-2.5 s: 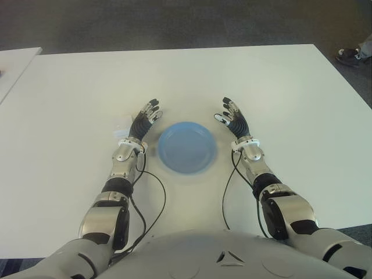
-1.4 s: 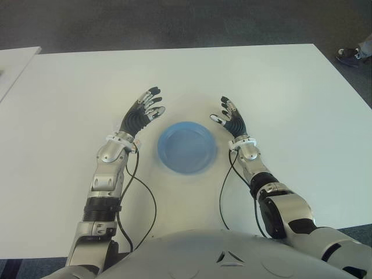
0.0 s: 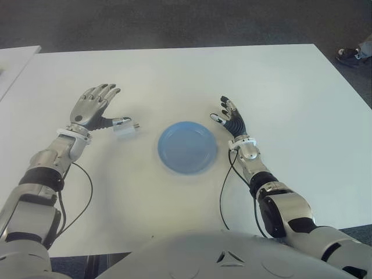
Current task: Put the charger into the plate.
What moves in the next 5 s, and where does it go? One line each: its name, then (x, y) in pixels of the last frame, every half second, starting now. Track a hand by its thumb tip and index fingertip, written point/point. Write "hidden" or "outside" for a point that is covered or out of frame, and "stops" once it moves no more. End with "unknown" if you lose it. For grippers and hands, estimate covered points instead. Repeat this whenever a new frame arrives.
left robot hand: (130, 119)/(120, 90) (126, 131)/(120, 103) (124, 139)/(120, 113) (126, 140)/(122, 115) (128, 138)/(124, 113) (135, 131)/(129, 106) (138, 124)/(131, 101) (142, 122)/(134, 99) (140, 125)/(133, 101) (139, 130)/(134, 105) (137, 134)/(134, 109)

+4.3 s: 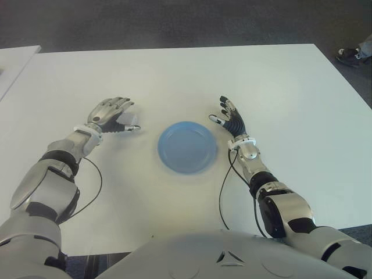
left robot hand: (140, 128)/(134, 103) (138, 132)/(134, 107) (136, 136)/(134, 111) (136, 138)/(135, 112) (134, 138)/(133, 112) (135, 137)/(132, 112) (136, 137)/(132, 113) (138, 136)/(132, 113) (138, 135)/(131, 112) stops

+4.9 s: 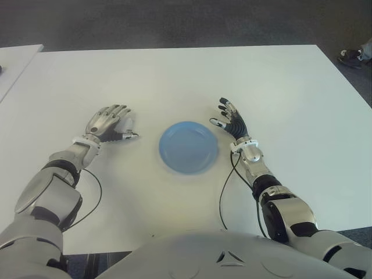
white charger: (124, 124) (124, 124) (124, 124) (124, 124) (123, 125) (121, 126) (120, 127) (119, 127) stops
left robot hand: (138, 135)/(130, 110) (139, 138)/(132, 110) (139, 140)/(132, 111) (139, 142)/(132, 113) (139, 141)/(131, 114) (138, 139)/(129, 114) (138, 138)/(128, 114) (138, 137)/(127, 114) (138, 137)/(127, 114) (137, 137)/(127, 114) (136, 138)/(124, 117)

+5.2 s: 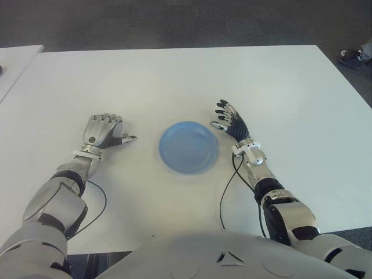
white charger: (116, 129) (116, 130) (117, 121) (117, 112) (118, 103) (142, 103) (161, 105) (174, 112) (187, 119) (193, 127) (196, 136)
left robot hand: (136, 138)/(121, 119) (138, 139)/(122, 120) (139, 131)/(122, 111) (139, 123)/(122, 102) (139, 115)/(123, 92) (161, 118)/(149, 91) (179, 123)/(170, 93) (190, 130)/(184, 100) (202, 138)/(197, 107) (208, 147)/(203, 115) (210, 155)/(207, 123)
right robot hand: (212, 123)/(220, 101) (212, 122)/(221, 101) (212, 122)/(221, 100) (212, 121)/(220, 100) (212, 121)/(220, 100) (212, 120)/(220, 100) (213, 117)/(220, 99) (216, 112)/(220, 98) (219, 108)/(220, 96) stops

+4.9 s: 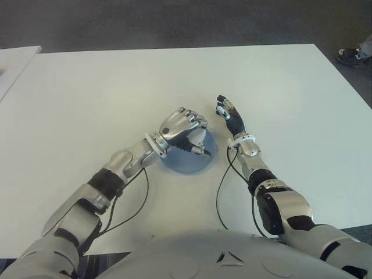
white charger: (196, 136) (192, 137) (189, 145) (191, 152) stops
left robot hand: (210, 155)/(206, 124) (207, 156)/(210, 119) (206, 153)/(212, 113) (205, 150)/(210, 108) (203, 149)/(208, 108) (201, 148)/(206, 108) (185, 125)/(181, 90) (156, 104)/(147, 88) (155, 103)/(147, 91) (156, 106)/(148, 95) (159, 110)/(151, 98)
right robot hand: (218, 107)/(219, 96) (215, 108)/(220, 96) (215, 109)/(220, 96) (216, 109)/(219, 96) (215, 110)/(218, 97) (216, 109)/(218, 97) (218, 108)/(218, 97) (216, 109)/(219, 97) (214, 112)/(221, 97) (217, 110)/(225, 96) (221, 110)/(230, 96)

